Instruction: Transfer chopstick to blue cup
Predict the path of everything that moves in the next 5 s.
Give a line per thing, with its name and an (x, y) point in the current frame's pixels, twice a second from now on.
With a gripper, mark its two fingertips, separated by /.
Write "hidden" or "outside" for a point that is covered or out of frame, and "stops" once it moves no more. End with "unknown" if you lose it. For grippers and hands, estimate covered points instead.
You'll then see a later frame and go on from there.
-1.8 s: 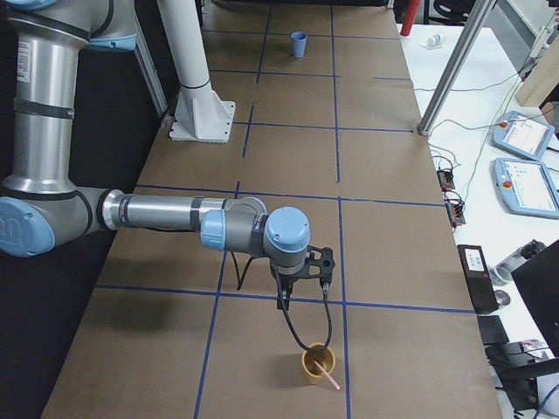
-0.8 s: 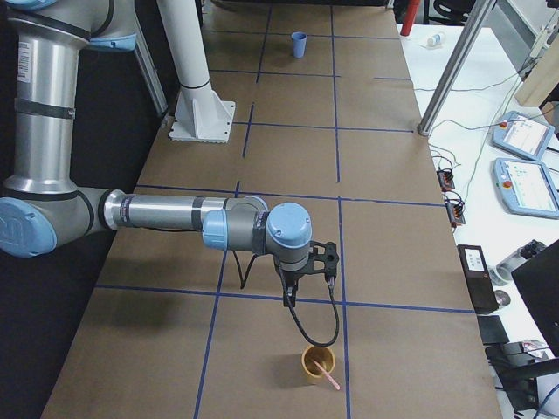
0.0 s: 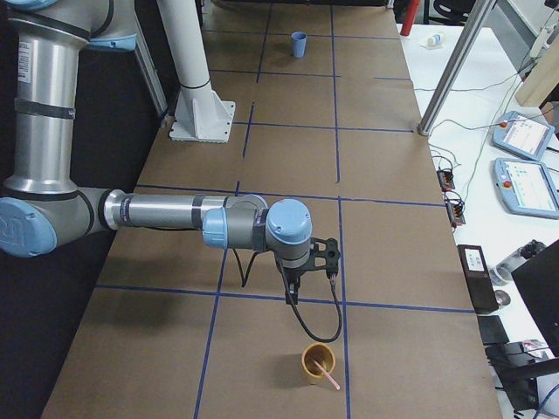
blue cup: (299, 44) (299, 44) (299, 44) (300, 44) (304, 42) (309, 39) (311, 47) (309, 72) (307, 97) (306, 114) (306, 114)
robot's left gripper: outside/(307, 4) (301, 17)/(301, 23) (297, 27)/(297, 33) (298, 34)/(297, 40) (298, 38)/(298, 40) (303, 33)/(302, 33) (311, 41)/(311, 42) (308, 81)/(308, 81) (305, 104)/(305, 104) (303, 108)/(303, 109) (307, 98)/(308, 107)
robot's right gripper: (294, 265)/(293, 297) (295, 264)/(294, 296) (295, 264)/(294, 296) (295, 264)/(294, 296) (296, 263)/(295, 296) (304, 257)/(305, 289) stops

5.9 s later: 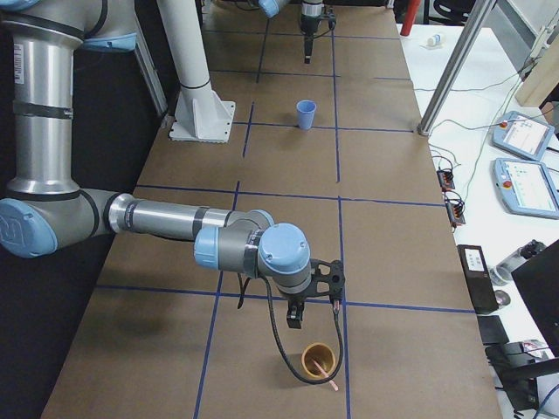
pink chopstick: (326, 375) (326, 375) (326, 375) (326, 375) (326, 374) (329, 373) hidden hidden hidden (333, 346) (333, 296)
robot's right gripper: (302, 282)/(299, 317) (318, 322)/(313, 361) (324, 338)/(315, 377) (333, 357)/(324, 396) (337, 356)/(328, 391) (342, 355)/(335, 383) (341, 363)/(338, 376) (346, 365)/(343, 376) (355, 359)/(354, 363) (359, 345)/(359, 349) (352, 314)/(352, 318)

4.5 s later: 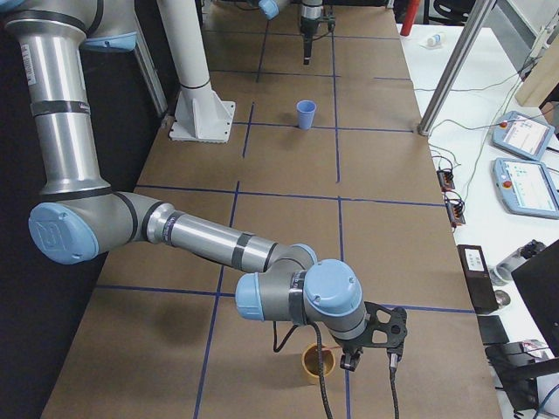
pink chopstick: (333, 347) (333, 297) (332, 243) (332, 181) (331, 119) (327, 86) (320, 79) (314, 84) (314, 99) (315, 107) (315, 107)
robot's left gripper: (306, 55)/(306, 65) (306, 55)/(305, 65) (308, 53)/(307, 62) (315, 41)/(313, 51) (325, 20)/(320, 30) (329, 4)/(322, 14) outside/(322, 10) outside/(322, 9) outside/(322, 10) outside/(322, 10) outside/(321, 4)
robot's right gripper: (359, 346)/(359, 350) (353, 315)/(352, 319) (371, 215)/(371, 218) (369, 139)/(369, 141) (352, 94)/(352, 96) (334, 67)/(334, 69) (329, 64)/(329, 66) (322, 75)/(321, 77) (318, 76)/(318, 81) (319, 66)/(316, 81) (318, 88)/(317, 105)

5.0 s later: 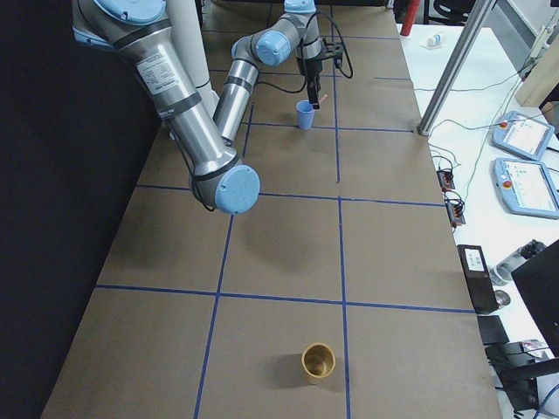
robot's left gripper: outside/(320, 3) outside outside outside outside outside/(308, 1) outside stops
robot's right gripper: (318, 92)/(317, 109) (321, 146)/(325, 168) (318, 221)/(324, 251) (306, 256)/(309, 288) (300, 264)/(300, 296) stops

